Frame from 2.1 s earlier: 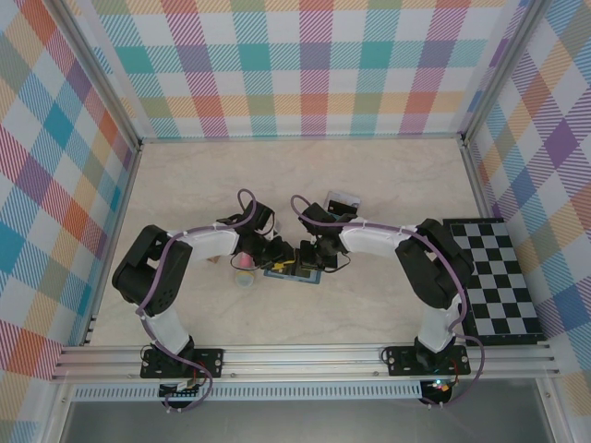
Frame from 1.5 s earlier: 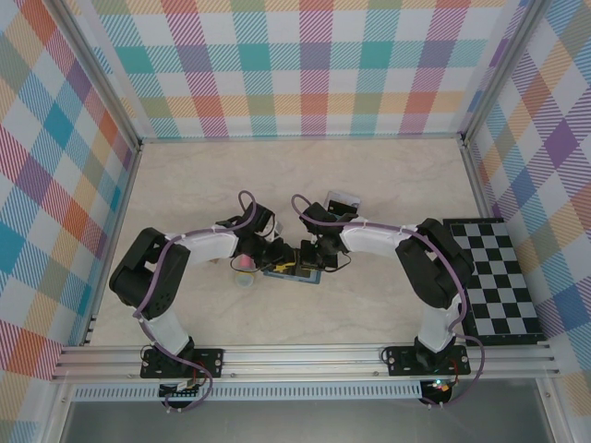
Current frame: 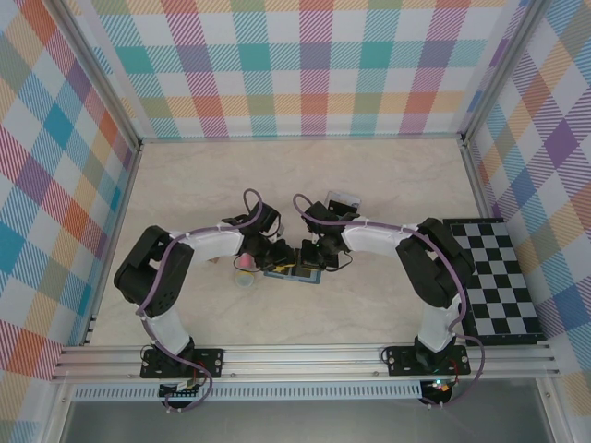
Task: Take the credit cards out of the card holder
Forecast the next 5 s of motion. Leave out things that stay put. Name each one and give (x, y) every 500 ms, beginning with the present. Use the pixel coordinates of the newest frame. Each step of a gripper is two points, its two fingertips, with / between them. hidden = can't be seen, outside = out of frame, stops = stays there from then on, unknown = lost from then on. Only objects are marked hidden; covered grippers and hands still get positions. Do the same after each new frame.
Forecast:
black credit card: (282, 263) (284, 262) (284, 262) (285, 262) (286, 262) (288, 263) (288, 262) (287, 262) (294, 257) (305, 248) (328, 210)
robot's left gripper: (273, 259)/(278, 257) (260, 249)/(266, 247) (258, 254)/(261, 253) (257, 254)/(260, 253) (257, 254)/(262, 252) (257, 254)/(264, 251) (261, 256)/(264, 255) (262, 256)/(264, 256) (262, 256)/(263, 256) (261, 255)/(269, 252) (237, 234)/(263, 223)
robot's right gripper: (308, 262)/(309, 262) (301, 252)/(304, 252) (294, 255)/(297, 256) (293, 255)/(297, 256) (295, 255)/(295, 255) (301, 256)/(301, 256) (300, 255)/(301, 255) (295, 255)/(298, 256) (294, 254)/(296, 255) (307, 247)/(307, 247) (337, 204)/(337, 204)

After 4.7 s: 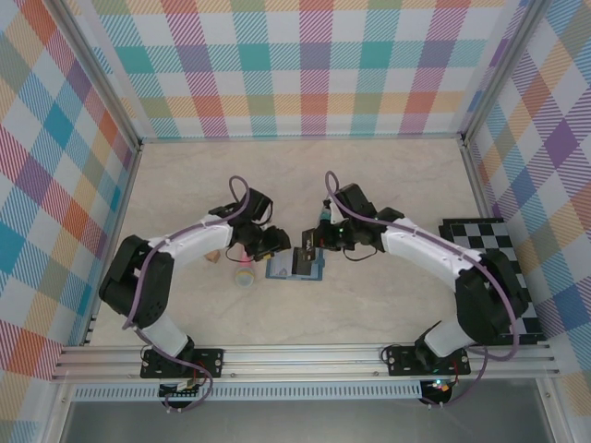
black credit card: (309, 245) (340, 186) (335, 191) (339, 202) (342, 206) stops
robot's left gripper: (257, 247)/(271, 241) (230, 232)/(261, 220) (225, 234)/(257, 224) (226, 237)/(258, 229) (226, 238)/(258, 229) (231, 241)/(261, 232) (255, 248)/(273, 241) (272, 249)/(280, 246) (275, 252)/(282, 249) stops
robot's right gripper: (316, 237)/(316, 237) (348, 181)/(348, 180) (342, 183)/(342, 183) (347, 195)/(347, 195) (349, 195)/(351, 192) (344, 188)/(349, 182) (324, 214)/(335, 212) (310, 250)/(318, 251) (307, 258)/(312, 259) stops

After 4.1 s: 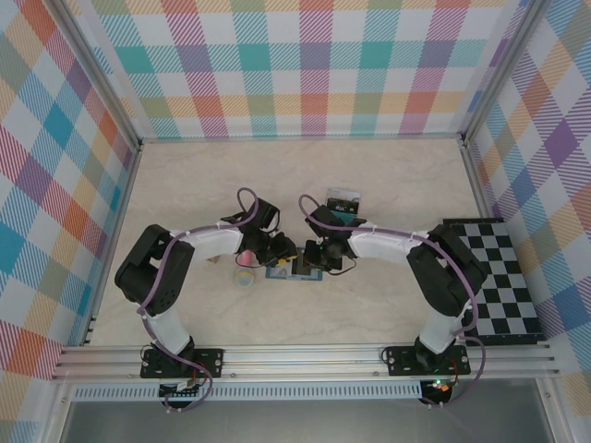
black credit card: (301, 261) (299, 260) (297, 259) (295, 258) (280, 245) (283, 226) (288, 219) (300, 212) (327, 192) (342, 182) (340, 194)
robot's left gripper: (275, 253)/(282, 249) (277, 254)/(283, 251) (278, 254)/(280, 252) (273, 250)/(273, 250) (253, 234)/(253, 234) (263, 214)/(263, 214) (268, 209)/(268, 209) (251, 222)/(260, 214) (200, 237)/(233, 224) (198, 239)/(232, 228) (203, 246)/(236, 235)
robot's right gripper: (308, 260)/(313, 261) (306, 259)/(312, 260) (306, 260)/(312, 260) (306, 259)/(312, 260) (300, 235)/(314, 237) (299, 221)/(311, 228) (293, 212)/(297, 217) (298, 214)/(298, 214) (339, 185)/(339, 185) (347, 176)/(347, 176) (343, 190)/(343, 190)

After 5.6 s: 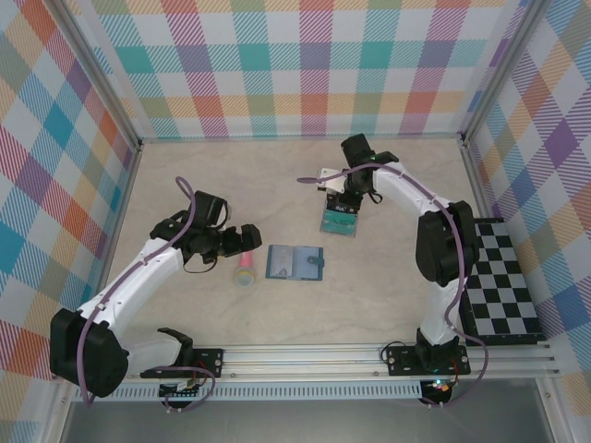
robot's left gripper: (205, 247)/(237, 235) (205, 247)/(237, 235) (210, 246)/(241, 234) (221, 247)/(251, 235) (241, 253)/(265, 243) (251, 258)/(267, 251) (255, 259)/(266, 255) (256, 259)/(266, 255) (259, 259)/(265, 256) (259, 259)/(264, 257) (251, 256)/(260, 253)
robot's right gripper: (344, 194)/(344, 193) (342, 197)/(344, 190) (340, 178)/(347, 172) (318, 227)/(331, 227) (308, 256)/(316, 257) (311, 261)/(320, 262) (309, 261)/(317, 262) (311, 263)/(321, 265) (312, 263)/(314, 263) stops

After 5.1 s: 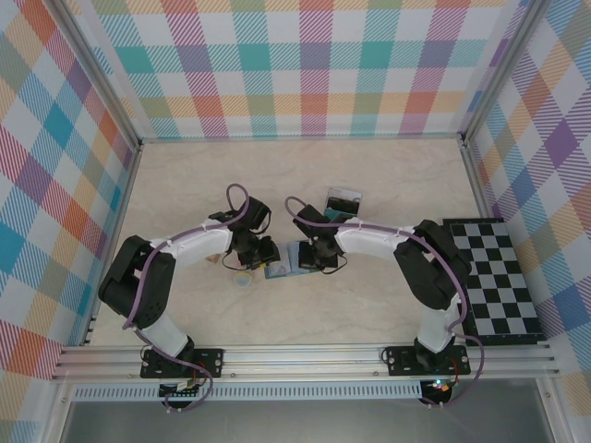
blue card holder: (291, 258) (291, 258) (291, 258) (291, 258) (291, 258) (292, 258) (302, 256) (309, 255) stops
robot's left gripper: (252, 256)/(260, 254) (252, 259)/(262, 256) (254, 259)/(263, 255) (253, 259)/(263, 256) (258, 260)/(267, 257) (264, 256)/(272, 253) (273, 249)/(280, 246) (283, 245)/(291, 241) (303, 246)/(311, 242) (296, 245)/(302, 242) (289, 246)/(294, 243)
robot's right gripper: (310, 261)/(310, 261) (310, 261)/(310, 261) (310, 261)/(310, 261) (310, 261)/(310, 261) (310, 261)/(310, 261) (311, 261)/(311, 261) (312, 260)/(312, 260) (325, 249)/(331, 250) (332, 242)/(340, 244) (331, 245)/(334, 246) (323, 249)/(324, 249)

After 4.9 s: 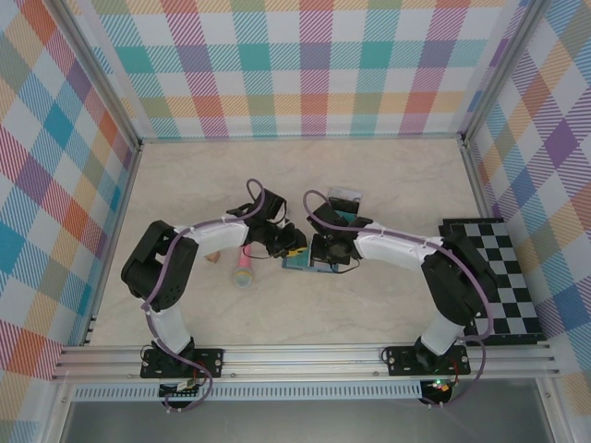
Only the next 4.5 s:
grey card with black stripe: (319, 254) (318, 254) (317, 254) (317, 254) (318, 254) (318, 254) (316, 254) (307, 248) (296, 242) (286, 235)
robot's left gripper: (288, 244)/(293, 241) (293, 249)/(298, 247) (293, 251)/(298, 249) (294, 251)/(298, 249) (294, 250)/(294, 250) (288, 251)/(288, 251) (290, 247)/(295, 244) (292, 248)/(296, 246) (293, 246)/(293, 246) (270, 234)/(270, 234)

